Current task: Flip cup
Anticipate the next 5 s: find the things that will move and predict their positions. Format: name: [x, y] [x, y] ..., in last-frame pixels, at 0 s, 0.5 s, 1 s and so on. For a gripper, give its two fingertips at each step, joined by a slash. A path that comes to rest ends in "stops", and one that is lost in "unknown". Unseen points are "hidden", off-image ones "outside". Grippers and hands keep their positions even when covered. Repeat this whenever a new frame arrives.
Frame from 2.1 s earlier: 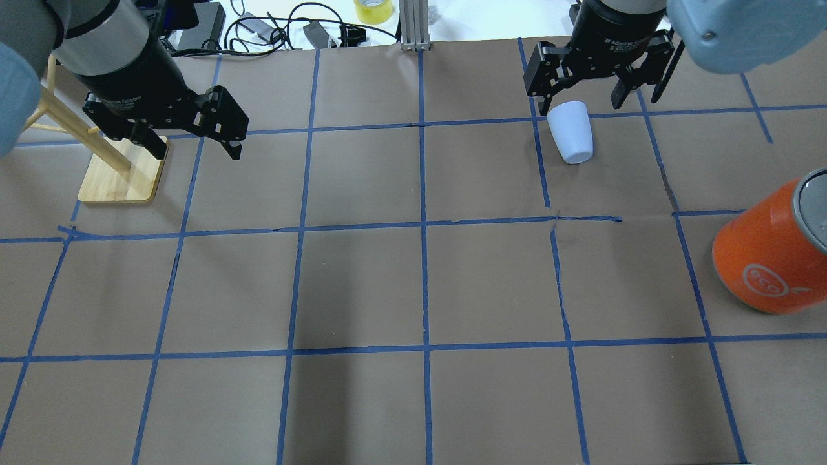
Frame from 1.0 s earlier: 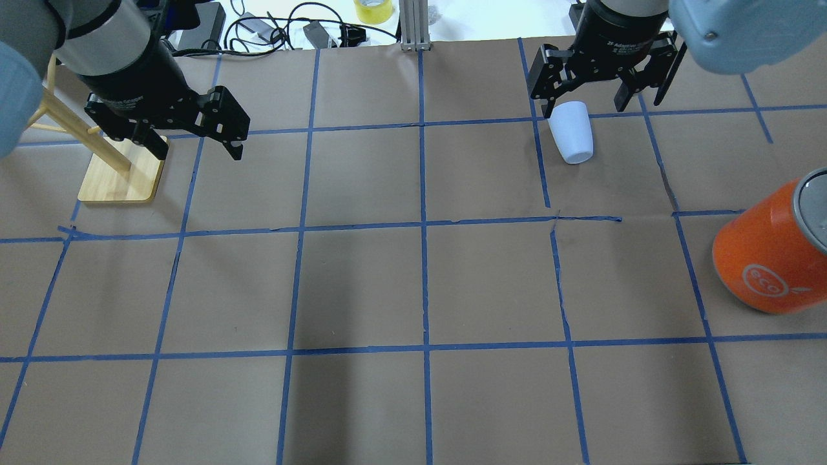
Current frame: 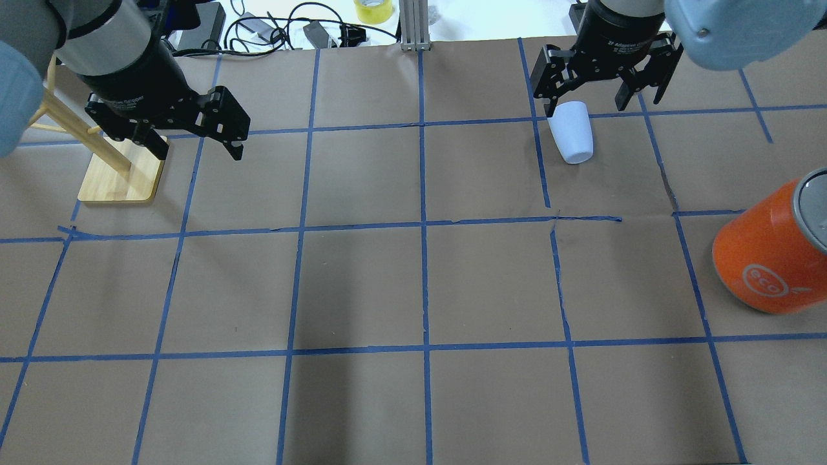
pale blue cup: [571, 132] [571, 132] [571, 132] [571, 132] [569, 131] [545, 128] [521, 125] [482, 132] [413, 159] [380, 186] [377, 198]
robot's right gripper: [551, 111]/[616, 105] [559, 93]/[624, 89] [570, 78]/[625, 76] [560, 110]/[605, 108] [548, 130]/[590, 128] [551, 142]/[587, 139] [541, 133]/[574, 124] [463, 147]/[485, 122] [405, 177]/[412, 144] [382, 209]/[383, 176] [385, 214]/[387, 175]

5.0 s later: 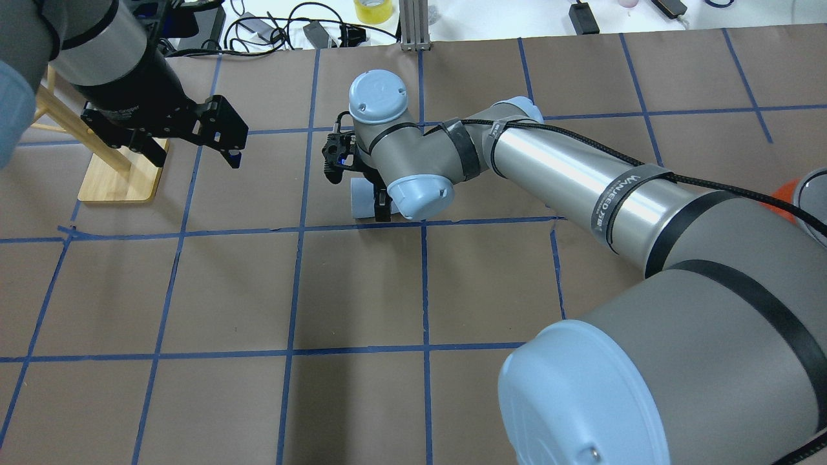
pale blue cup: [377, 198] [377, 193] [377, 192] [377, 192] [377, 192] [379, 192] [387, 190] [394, 188] [364, 176] [325, 162] [288, 150]
robot's left gripper: [167, 162]/[235, 162] [166, 164]/[235, 164] [175, 157]/[239, 153] [247, 140]/[293, 125] [305, 153]/[338, 132] [342, 176]/[371, 149] [360, 178]/[384, 149] [380, 174]/[394, 157] [381, 158]/[382, 156] [349, 131]/[351, 129] [289, 127]/[291, 127]
robot's right gripper: [385, 214]/[387, 175] [408, 192]/[414, 149] [466, 138]/[487, 91] [502, 135]/[546, 98] [509, 149]/[565, 123] [520, 153]/[580, 131] [524, 153]/[585, 131] [528, 153]/[589, 131] [538, 147]/[601, 128] [546, 143]/[611, 126] [546, 142]/[611, 126]

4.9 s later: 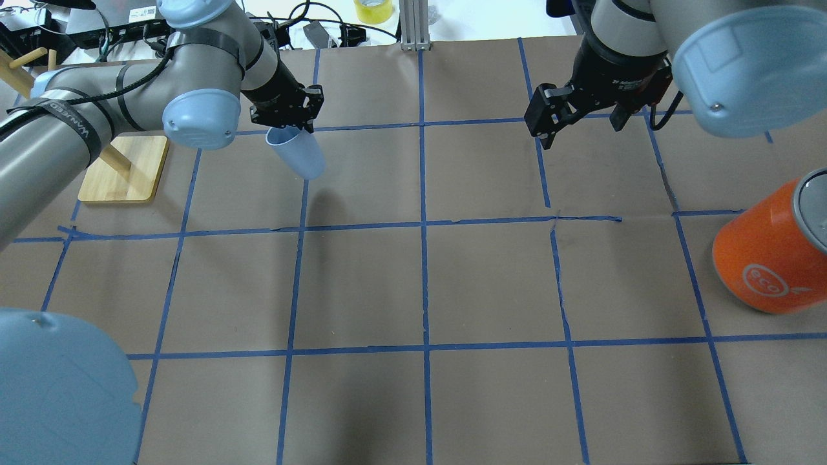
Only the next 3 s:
pale blue cup: [296, 151] [269, 146] [242, 141] [230, 140] [233, 143] stops
robot's left gripper: [306, 129]/[308, 128] [252, 123]/[255, 123] [245, 125]/[247, 125] [244, 118]/[247, 118] [247, 129]/[249, 129] [235, 128]/[259, 127] [201, 118]/[253, 118]

